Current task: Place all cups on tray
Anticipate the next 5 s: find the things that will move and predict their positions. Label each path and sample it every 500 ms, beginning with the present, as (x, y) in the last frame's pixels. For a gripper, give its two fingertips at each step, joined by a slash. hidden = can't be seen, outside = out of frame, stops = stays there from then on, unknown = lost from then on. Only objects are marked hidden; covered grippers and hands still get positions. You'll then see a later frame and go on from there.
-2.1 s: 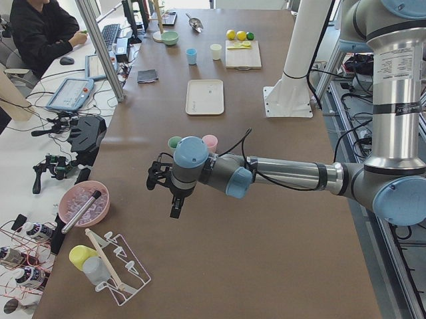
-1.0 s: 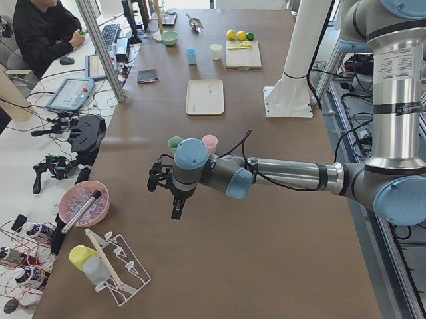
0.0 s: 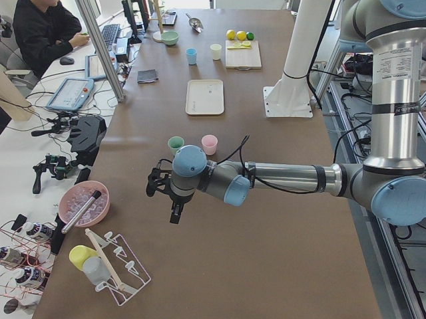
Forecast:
robot's left gripper: (174, 218)/(180, 195) (170, 214)/(177, 191) (170, 214)/(177, 192) (171, 215)/(178, 193) (171, 215)/(178, 193) (171, 213)/(177, 190) (171, 189)/(175, 168) (174, 168)/(177, 149) (175, 164)/(177, 145) stops
robot's right gripper: (211, 2)/outside (210, 3)/outside (210, 4)/outside (209, 2)/outside (208, 2)/outside (208, 2)/outside (206, 5)/(207, 0) (203, 20)/(204, 15) (203, 37)/(205, 32) (207, 46)/(209, 40) (214, 46)/(215, 41)

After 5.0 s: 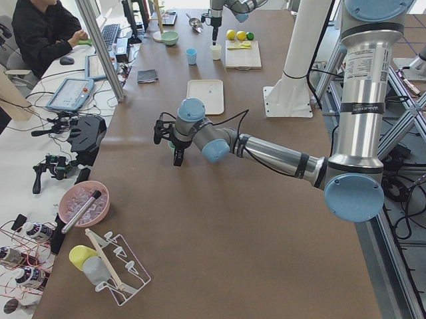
pink cup: hidden hidden hidden (210, 145) (210, 145) (210, 145) (209, 144) (209, 142) (202, 122) (198, 101) (201, 93)
pale yellow cup: (216, 52) (216, 53) (216, 53) (210, 53) (208, 51) (206, 49) (206, 53) (206, 56) (206, 61) hidden hidden
robot's left gripper: (176, 163)/(178, 144) (176, 163)/(178, 144) (175, 162)/(178, 143) (181, 153)/(182, 135) (197, 150)/(198, 134) (208, 155)/(210, 139) (210, 158)/(211, 147) (209, 149)/(209, 149) (201, 125)/(201, 125) (196, 101)/(196, 101) (201, 97)/(201, 97)
robot's right gripper: (214, 46)/(215, 41) (216, 49)/(217, 44) (216, 50)/(216, 50) (210, 51)/(210, 51) (208, 47)/(208, 47) (206, 46)/(206, 46) (205, 47)/(205, 47) (206, 52)/(206, 52) (208, 61)/(208, 61) (214, 73)/(214, 73) (210, 82)/(210, 82)

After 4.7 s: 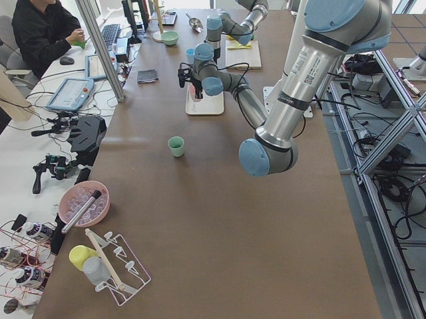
pink cup: (196, 92) (205, 93) (213, 94) (216, 96) (216, 98) stops
robot's left gripper: (197, 98)/(197, 98) (205, 98)/(205, 97) (215, 100)/(215, 100) (219, 100)/(219, 100) (215, 103)/(215, 103) (215, 106)/(213, 97) (212, 105)/(211, 93) (203, 103)/(203, 91) (181, 113)/(184, 100) (165, 135)/(171, 123) (161, 154)/(168, 141)
robot's right gripper: (213, 78)/(213, 78) (208, 81)/(208, 81) (204, 71)/(205, 67) (194, 57)/(197, 51) (188, 47)/(191, 41) (188, 48)/(190, 41) (192, 52)/(193, 46) (194, 54)/(194, 52) (191, 51)/(191, 50) (187, 48)/(187, 48) (188, 53)/(188, 52)

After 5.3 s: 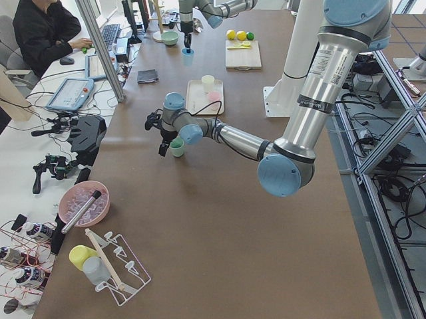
green cup: (176, 146) (177, 146) (177, 146) (176, 137) (177, 123) (186, 111) (194, 98) (197, 96) (197, 98) stops
blue cup: (188, 57) (190, 61) (192, 65) (194, 72) (196, 78) hidden hidden hidden (193, 82) (193, 82) hidden
robot's left gripper: (163, 155)/(170, 142) (168, 155)/(174, 143) (175, 152)/(175, 151) (175, 144)/(175, 144) (172, 126)/(173, 125) (178, 108)/(178, 108) (193, 99)/(193, 99) (196, 101)/(197, 101) (197, 102)/(197, 102) (195, 105)/(196, 98) (188, 105)/(190, 93)
robot's right gripper: (189, 54)/(189, 54) (190, 58)/(191, 58) (192, 62)/(192, 62) (195, 69)/(195, 69) (195, 77)/(195, 76) (190, 75)/(191, 71) (181, 60)/(184, 55) (176, 49)/(179, 43) (176, 42)/(177, 36) (175, 33)/(177, 26) (181, 22)/(183, 15)

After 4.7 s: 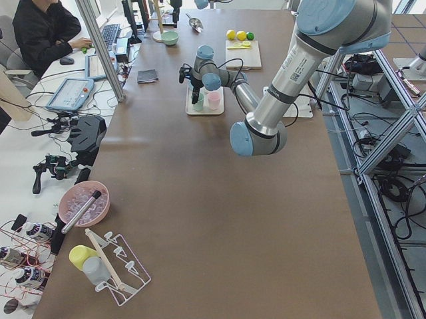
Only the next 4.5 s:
robot's left gripper: (193, 104)/(194, 94) (182, 110)/(184, 98) (160, 133)/(165, 120) (149, 165)/(156, 149) (153, 202)/(162, 182) (170, 221)/(177, 198) (174, 224)/(180, 201) (174, 225)/(180, 202) (173, 224)/(178, 201) (172, 222)/(177, 200)
robot's right gripper: (176, 28)/(178, 22) (187, 17)/(189, 11) (197, 9)/(199, 4) (212, 9)/(212, 4) (216, 10)/(216, 5) (215, 10)/(216, 5) stops

